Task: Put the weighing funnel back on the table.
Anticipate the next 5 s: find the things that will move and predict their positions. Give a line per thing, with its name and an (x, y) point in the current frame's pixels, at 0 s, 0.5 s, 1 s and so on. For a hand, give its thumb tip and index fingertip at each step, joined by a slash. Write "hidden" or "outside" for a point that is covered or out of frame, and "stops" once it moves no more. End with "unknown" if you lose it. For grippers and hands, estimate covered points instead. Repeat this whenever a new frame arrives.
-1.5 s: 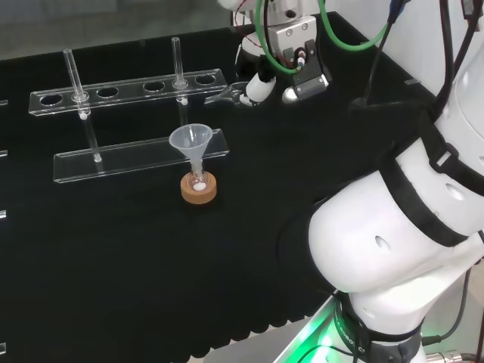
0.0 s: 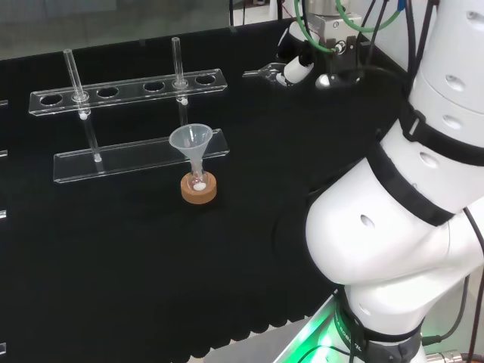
glass weighing funnel: (267, 73) (270, 77) (273, 85) (273, 95) (271, 107) (268, 117) (266, 123) (269, 128) (271, 129) stops
white robot hand: (280, 80)/(280, 64) (281, 84)/(282, 68) (284, 92)/(285, 76) (284, 101)/(285, 86) (281, 112)/(282, 97) (278, 122)/(278, 108) (276, 128)/(276, 114) (279, 132)/(278, 117) (281, 132)/(278, 116) (282, 132)/(278, 114) (283, 127)/(278, 106)

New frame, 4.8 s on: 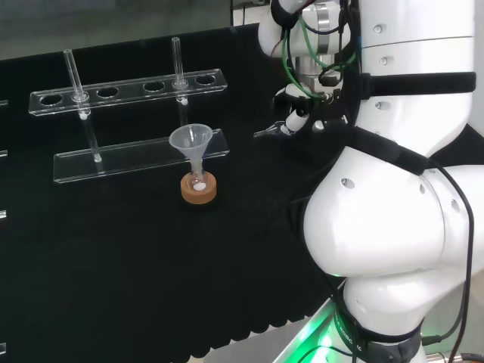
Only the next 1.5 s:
white robot hand: (284, 132)/(278, 113) (282, 121)/(278, 96) (285, 104)/(281, 74) (283, 92)/(281, 59)

